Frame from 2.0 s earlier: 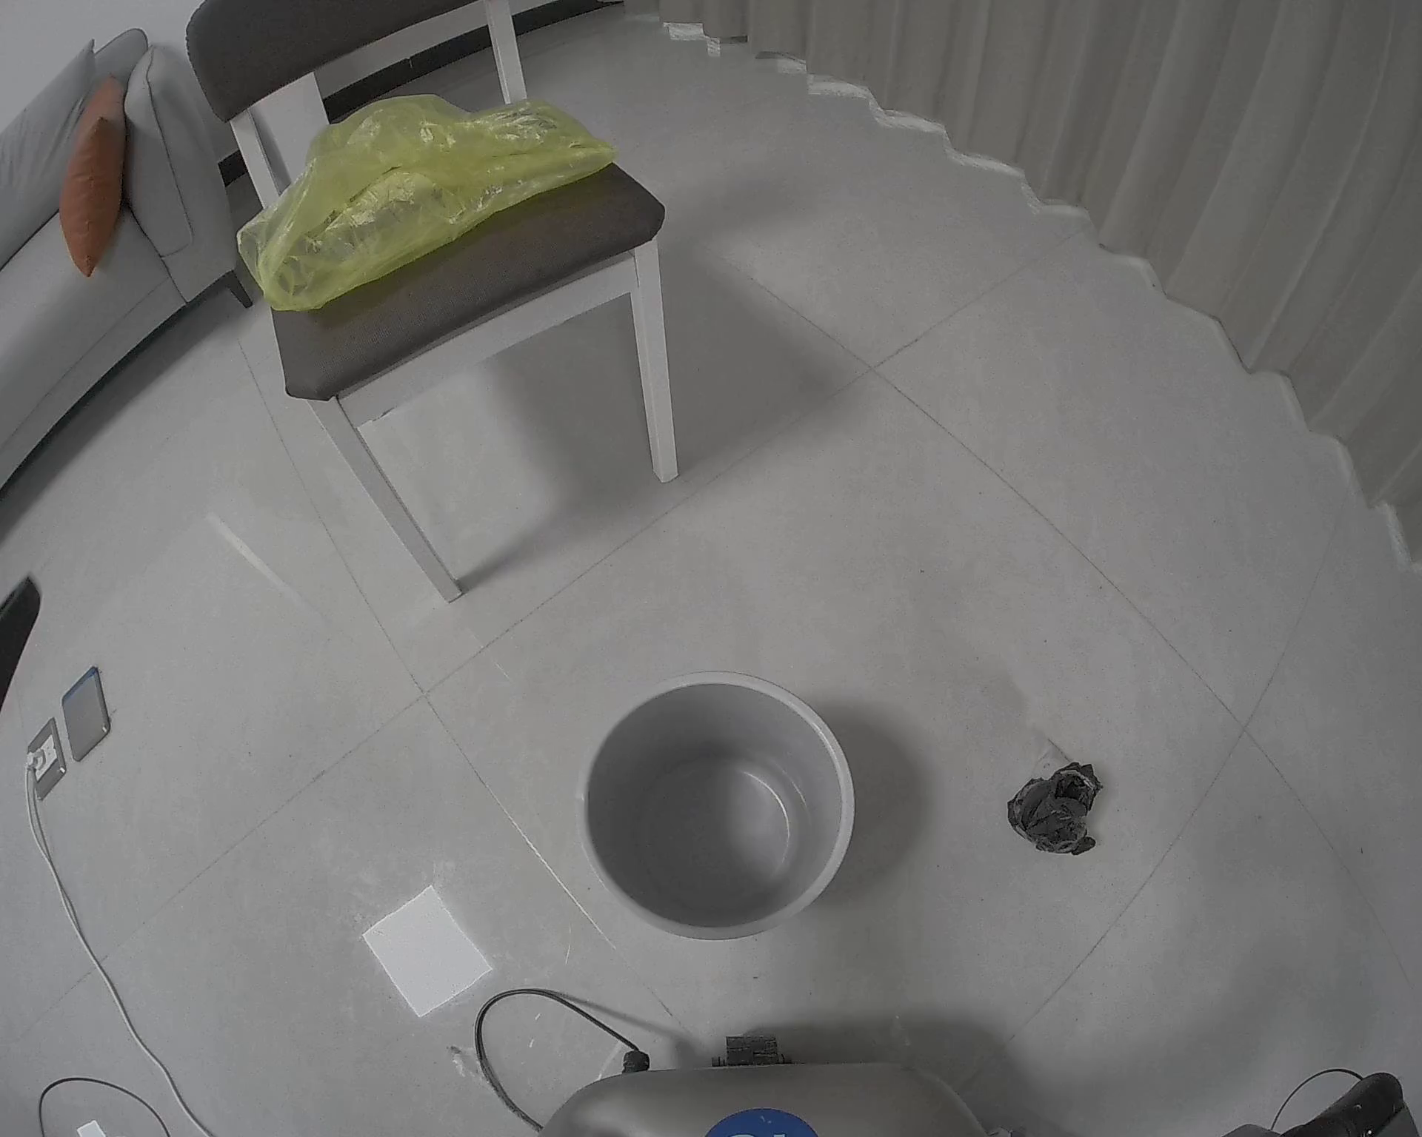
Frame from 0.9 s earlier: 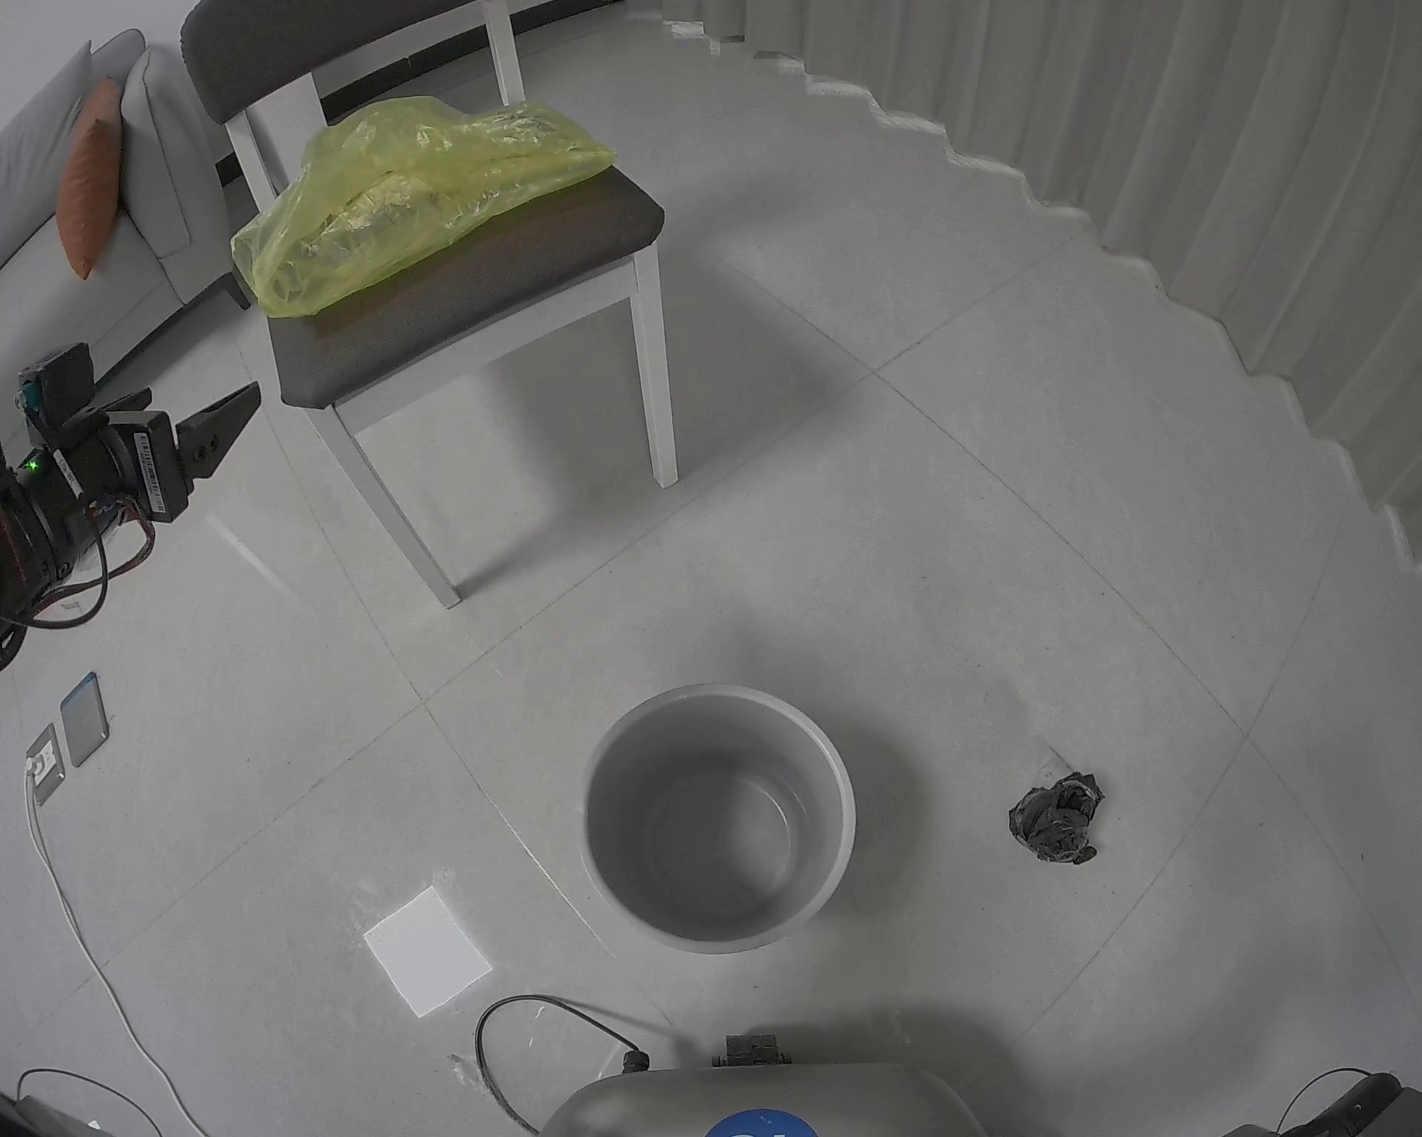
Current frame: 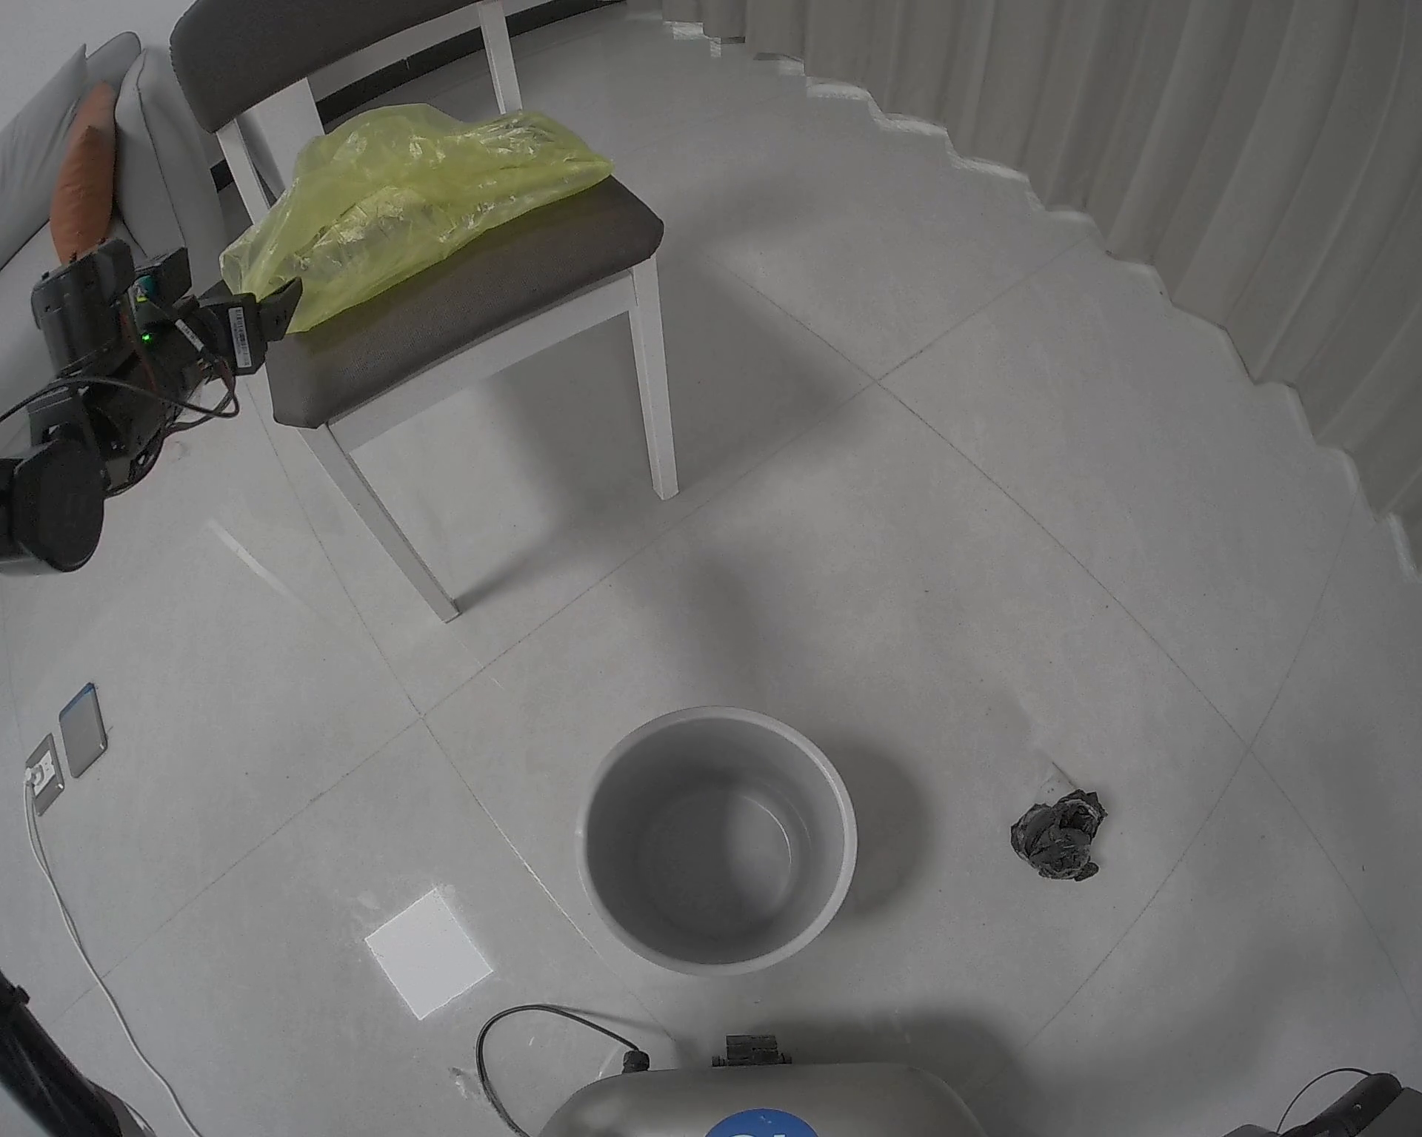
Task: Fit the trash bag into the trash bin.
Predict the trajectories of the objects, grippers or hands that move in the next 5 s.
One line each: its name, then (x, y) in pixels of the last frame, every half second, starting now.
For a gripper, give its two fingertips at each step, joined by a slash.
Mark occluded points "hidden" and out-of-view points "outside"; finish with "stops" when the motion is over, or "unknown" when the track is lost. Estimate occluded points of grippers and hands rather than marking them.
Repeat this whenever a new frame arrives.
yellow plastic trash bag: (400, 211) (400, 211) (404, 209) (411, 205) (452, 224) (551, 391) (644, 411) (684, 361) (744, 467) (718, 497) (709, 415)
robot's left gripper: (193, 304)/(294, 292) (203, 289)/(300, 268) (245, 277)/(254, 274) (258, 267)/(263, 266) (340, 157)/(346, 157) (333, 26)/(335, 28) outside outside outside outside outside
robot's right gripper: outside outside outside outside outside (1376, 274)/(1401, 289) (1295, 294)/(1333, 293) (1220, 300)/(1267, 297) (1121, 422)/(1178, 389) (1193, 510)/(1231, 442) (1242, 541)/(1260, 453)

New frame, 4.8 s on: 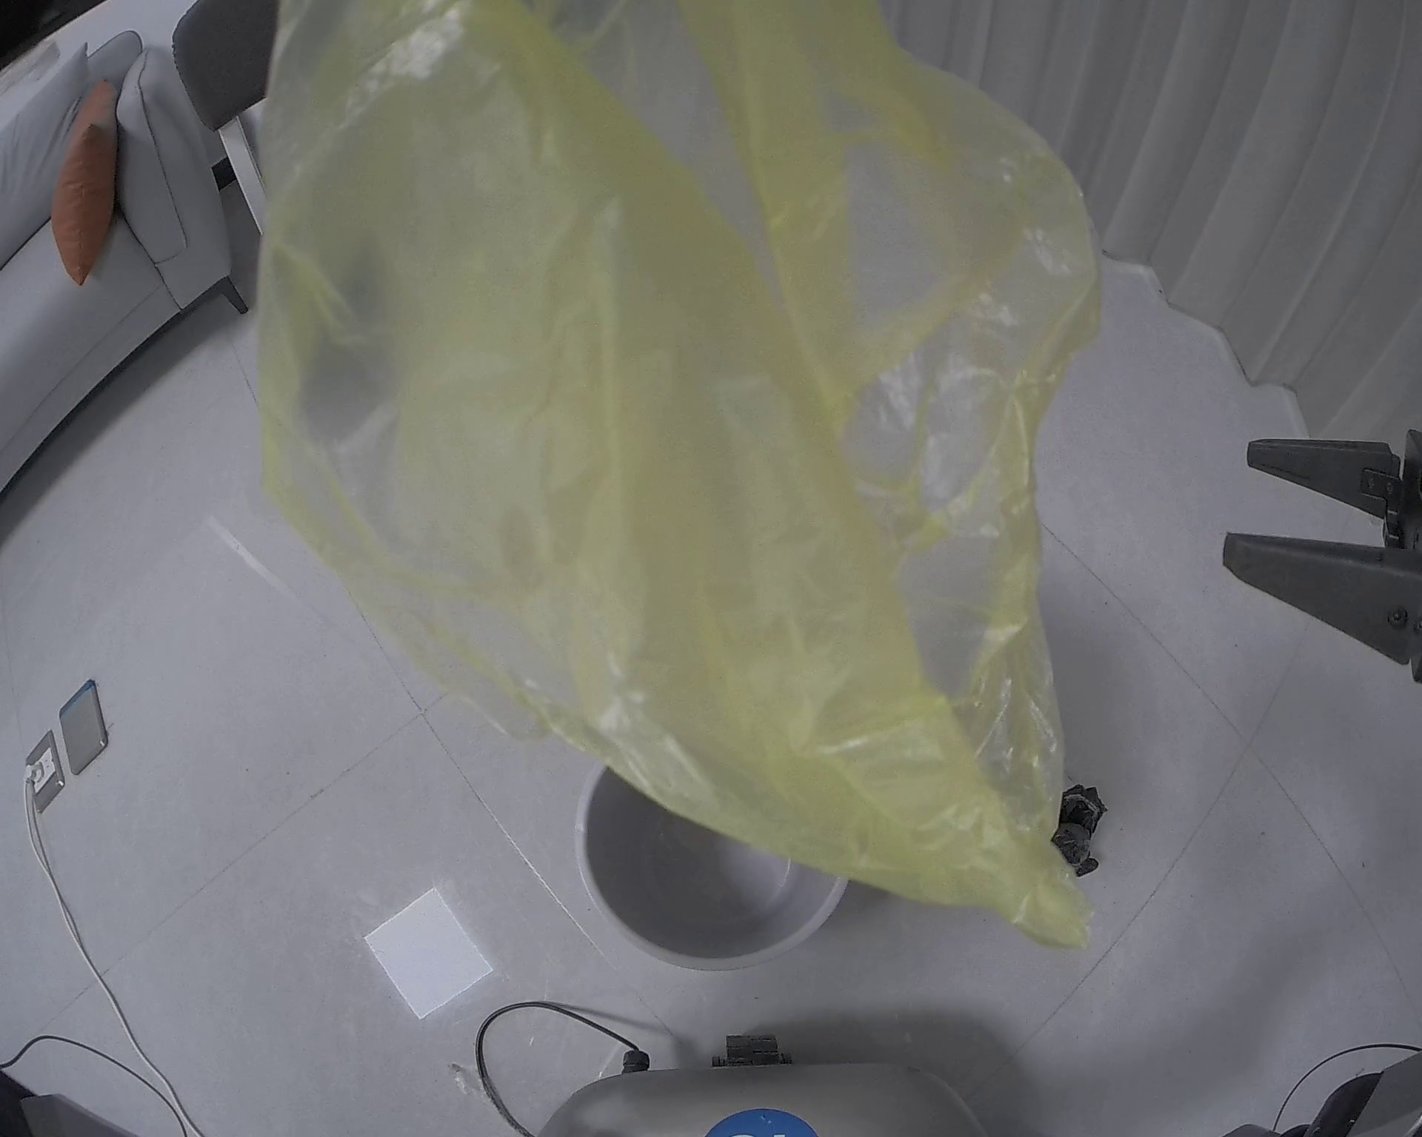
yellow plastic trash bag: (678, 411) (755, 422) (784, 392) (812, 361) (773, 373) (755, 356) (791, 314) (774, 319) (743, 337) (711, 355) (675, 339)
robot's right gripper: (1238, 519)/(1259, 440) (1226, 594)/(1247, 493) (1209, 660)/(1229, 533) (1175, 746)/(1199, 592) (1173, 687)/(1198, 541) (1228, 531)/(1234, 420) (1268, 389)/(1260, 319) (1251, 342)/(1252, 289) (1117, 473)/(1154, 387) (1134, 512)/(1160, 397) (1161, 506)/(1177, 383)

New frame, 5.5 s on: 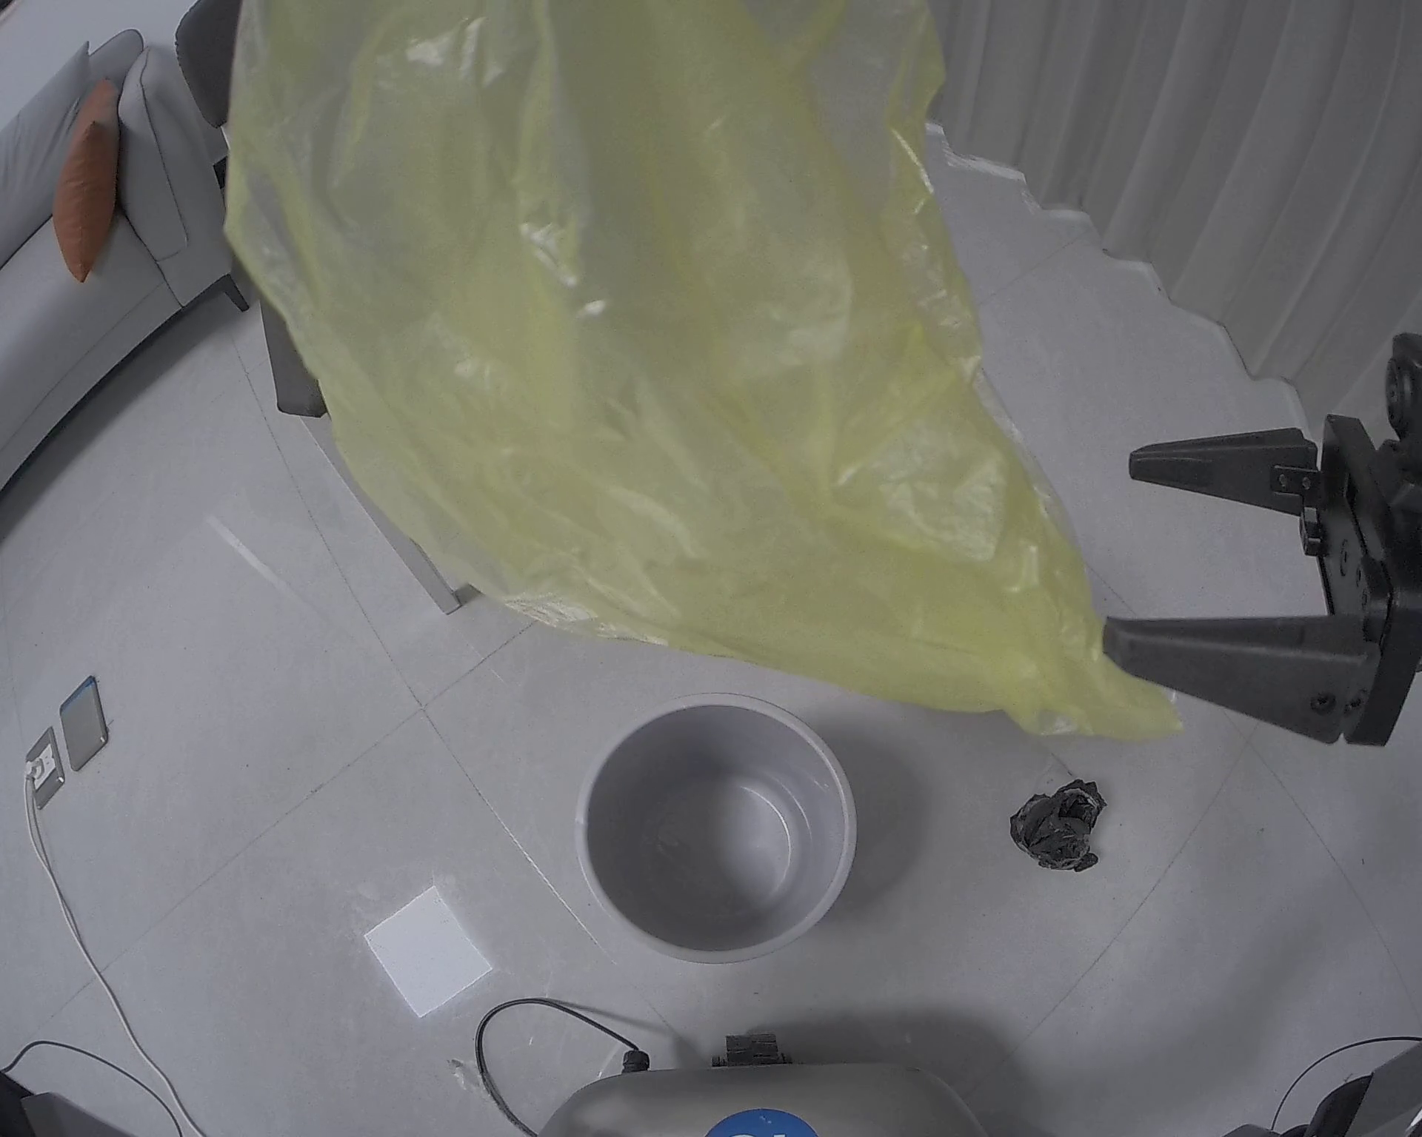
yellow plastic trash bag: (640, 322) (618, 319) (596, 315) (688, 302) (698, 289) (671, 293) (596, 322) (689, 306) (627, 334) (588, 364) (639, 409)
robot's right gripper: (1119, 598)/(1143, 449) (1003, 608)/(1055, 462) (961, 516)/(1025, 396) (1091, 203)/(1120, 192) (1135, 117)/(1152, 137) (939, 231)/(1003, 208) (883, 398)/(960, 324) (972, 124)/(1030, 132) (894, 149)/(973, 149) (789, 421)/(883, 344) (855, 529)/(929, 409)

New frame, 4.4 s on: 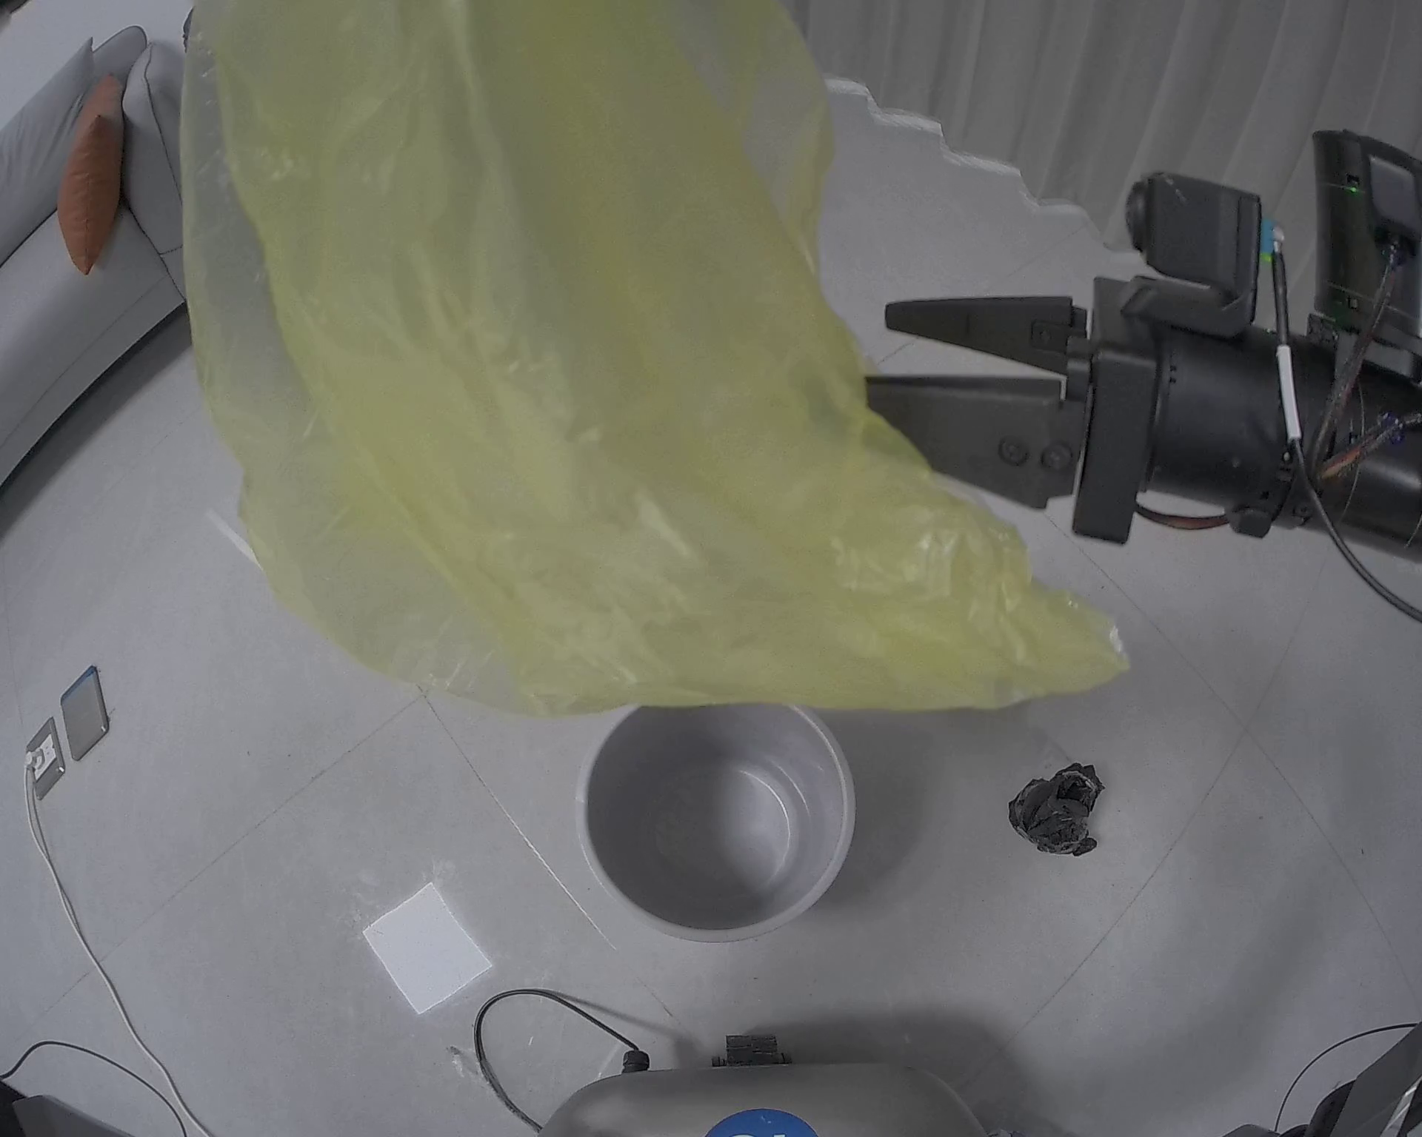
yellow plastic trash bag: (578, 355) (629, 400) (635, 416) (573, 389) (582, 355) (621, 377) (564, 385) (522, 419) (487, 452) (481, 466) (539, 462)
robot's right gripper: (808, 367)/(899, 305) (819, 518)/(902, 406) (937, 619)/(985, 451) (893, 791)/(948, 586) (905, 625)/(963, 457) (1028, 311)/(1070, 258) (880, 518)/(945, 391) (763, 586)/(854, 448) (721, 757)/(810, 590) (729, 841)/(811, 662) (812, 797)/(824, 767)

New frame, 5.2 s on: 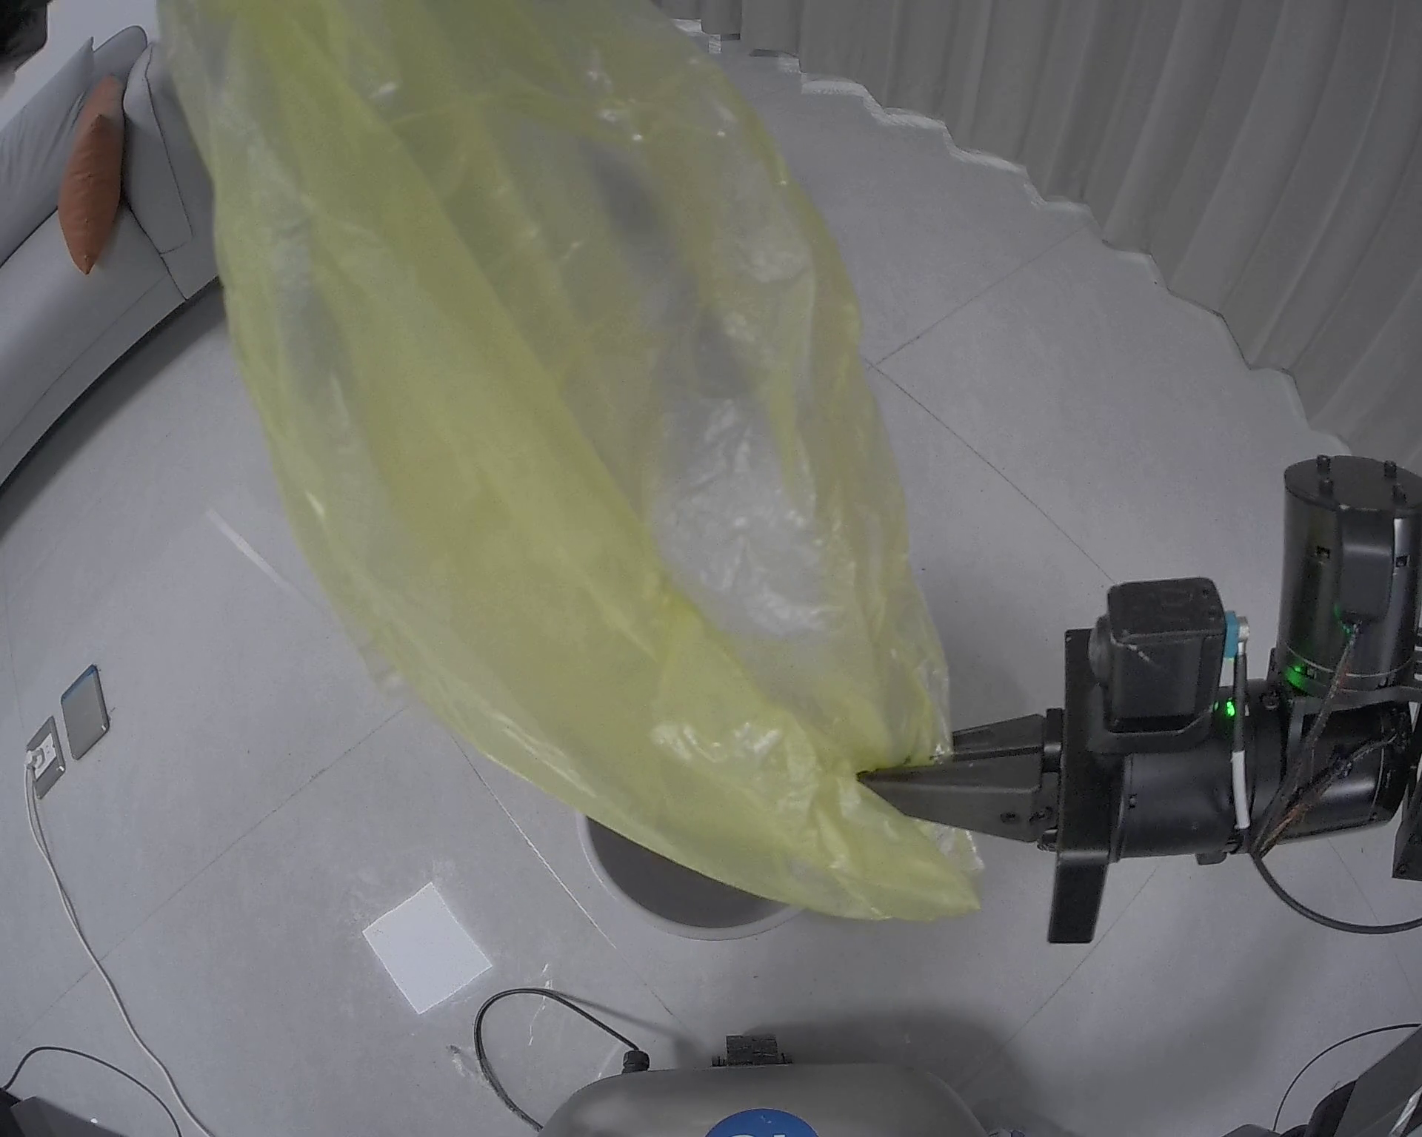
yellow plastic trash bag: (573, 460) (700, 577) (701, 701) (714, 755) (732, 732) (732, 756) (731, 765) (732, 775) (735, 784) (729, 784) (714, 788)
robot's left gripper: outside (368, 327)/(373, 329) (409, 718)/(415, 724) (475, 704)/(481, 708) (538, 685)/(544, 688) (551, 731)/(557, 734) (578, 729)/(584, 732) (586, 772)/(592, 774) (596, 776)/(601, 777) (579, 785)/(584, 786) (549, 798)/(554, 800)
robot's right gripper: (857, 758)/(860, 750) (981, 747)/(984, 741) (956, 810)/(959, 804) (901, 781)/(904, 777) (889, 760)/(892, 756) (877, 758)/(880, 755) (864, 745)/(867, 743) (870, 750)/(873, 748) (865, 768)/(894, 749) (889, 746)/(954, 703) (894, 727)/(960, 680)

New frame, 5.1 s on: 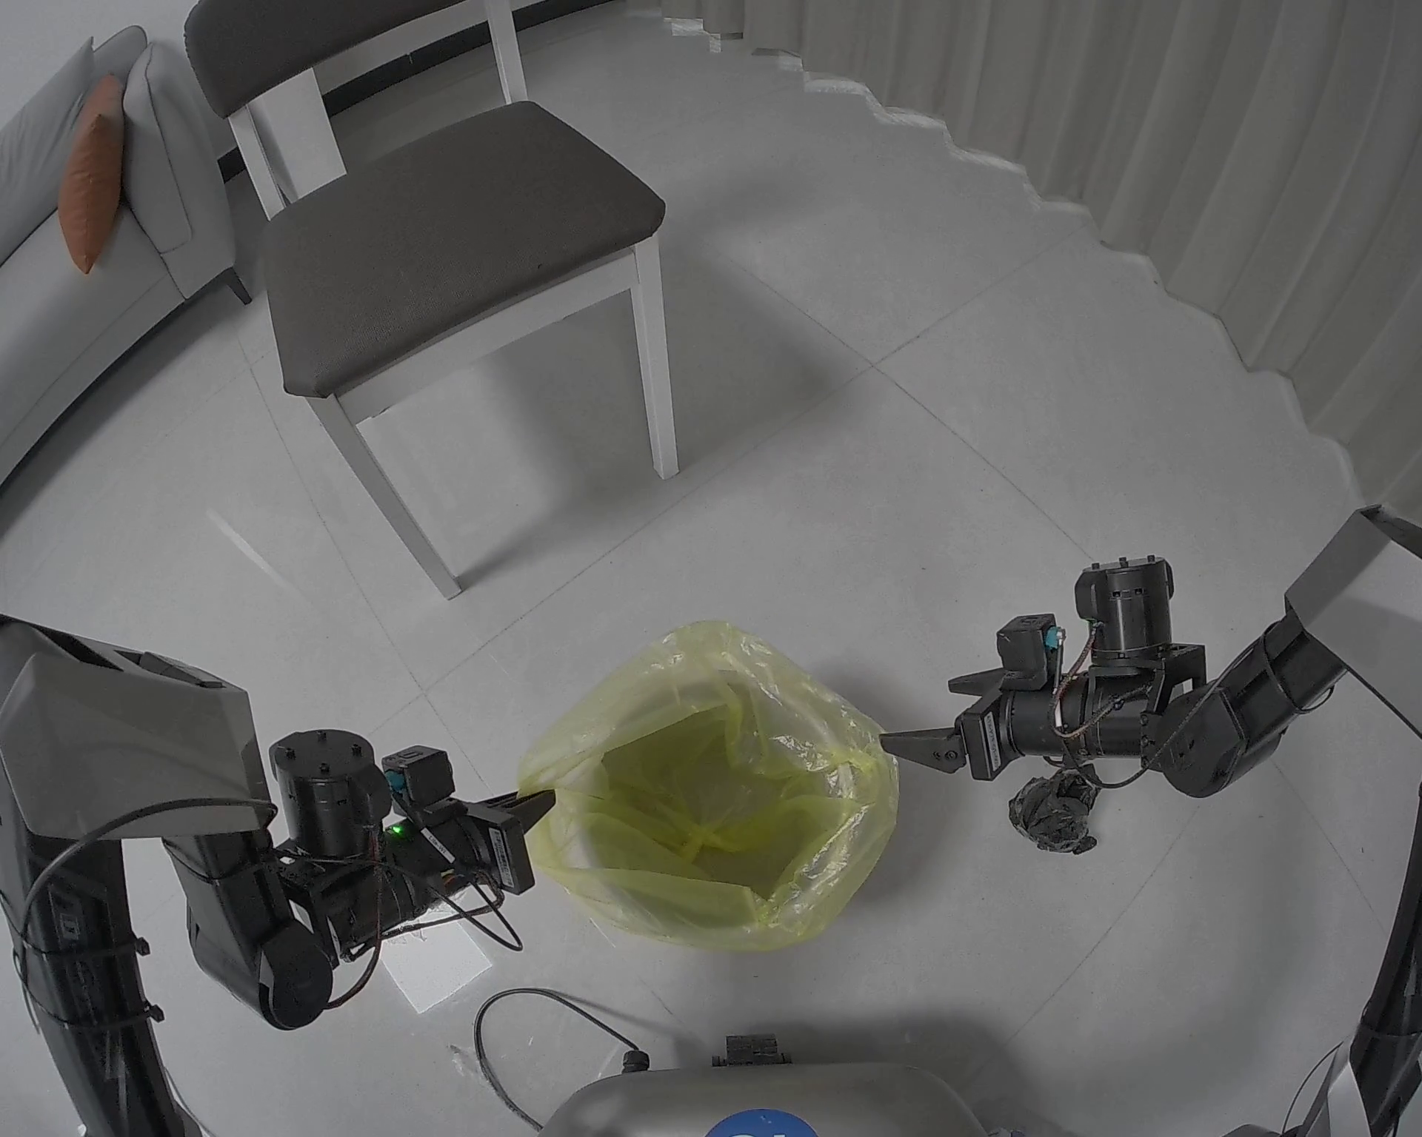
robot's left gripper: (549, 801)/(554, 802) (478, 802)/(567, 821) (462, 760)/(550, 776) (487, 732)/(576, 747) (479, 728)/(566, 743) (488, 728)/(573, 745) (528, 753)/(533, 754) (544, 755)/(549, 756) stops
robot's right gripper: (893, 726)/(960, 678) (887, 742)/(953, 691) (890, 752)/(957, 699) (859, 812)/(924, 752) (851, 837)/(915, 780) (840, 823)/(904, 770) (871, 797)/(874, 794) (877, 795)/(880, 793) (874, 797)/(877, 795) (875, 812)/(877, 810) (861, 837)/(921, 790)

